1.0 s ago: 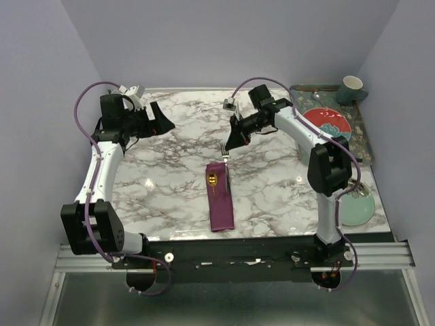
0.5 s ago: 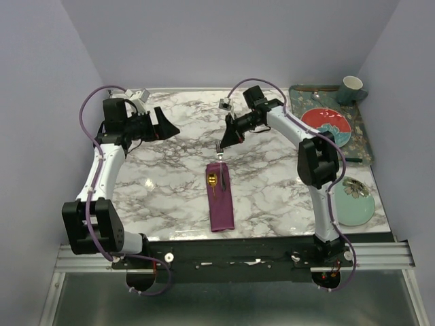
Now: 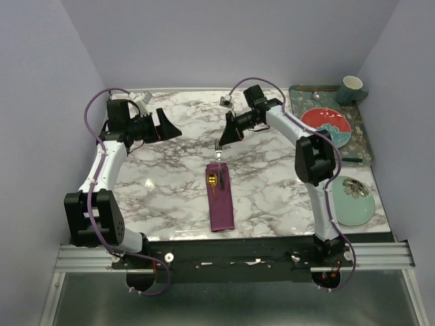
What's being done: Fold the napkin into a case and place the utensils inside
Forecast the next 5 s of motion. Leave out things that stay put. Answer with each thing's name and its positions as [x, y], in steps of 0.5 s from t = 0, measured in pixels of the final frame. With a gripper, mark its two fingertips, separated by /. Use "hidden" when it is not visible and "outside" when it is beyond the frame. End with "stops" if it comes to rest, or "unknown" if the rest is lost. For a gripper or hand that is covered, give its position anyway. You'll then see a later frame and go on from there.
silver fork: [220, 164] [222, 172] [221, 170] [219, 169] [222, 177] [223, 188] [224, 190] [224, 190] [224, 191] [223, 193] [223, 196]
robot's left gripper: [167, 135]/[181, 132] [168, 135]/[182, 133] [169, 136]/[182, 133] [169, 137]/[182, 134] [171, 138]/[184, 135] [200, 146]/[201, 146] [213, 159]/[214, 160] [216, 161]/[218, 164] [220, 163]/[221, 164] [222, 165]/[222, 165] [223, 168]/[223, 168]
robot's right gripper: [219, 145]/[219, 145] [221, 153]/[221, 153] [220, 151]/[220, 151] [218, 149]/[218, 149] [220, 157]/[220, 157] [221, 168]/[221, 168] [222, 169]/[222, 169] [222, 169]/[222, 169] [222, 170]/[222, 169] [222, 169]/[222, 168] [224, 163]/[224, 162]

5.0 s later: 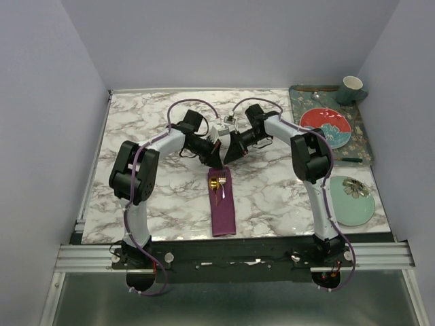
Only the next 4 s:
silver fork: [223, 196] [223, 199] [223, 199] [223, 199] [224, 204] [224, 207] stops
robot's left gripper: [223, 168]/[223, 168] [223, 172]/[223, 172] [224, 172]/[224, 172] [224, 172]/[224, 172] [225, 178]/[225, 178] [225, 178]/[226, 180] [218, 147]/[226, 158] [152, 106]/[169, 110] [149, 147]/[168, 151]
robot's right gripper: [224, 163]/[224, 162] [225, 164]/[226, 162] [225, 169]/[225, 168] [224, 170]/[224, 170] [223, 170]/[223, 170] [223, 170]/[223, 170] [224, 167]/[227, 163] [261, 129]/[269, 119] [279, 168]/[296, 161]

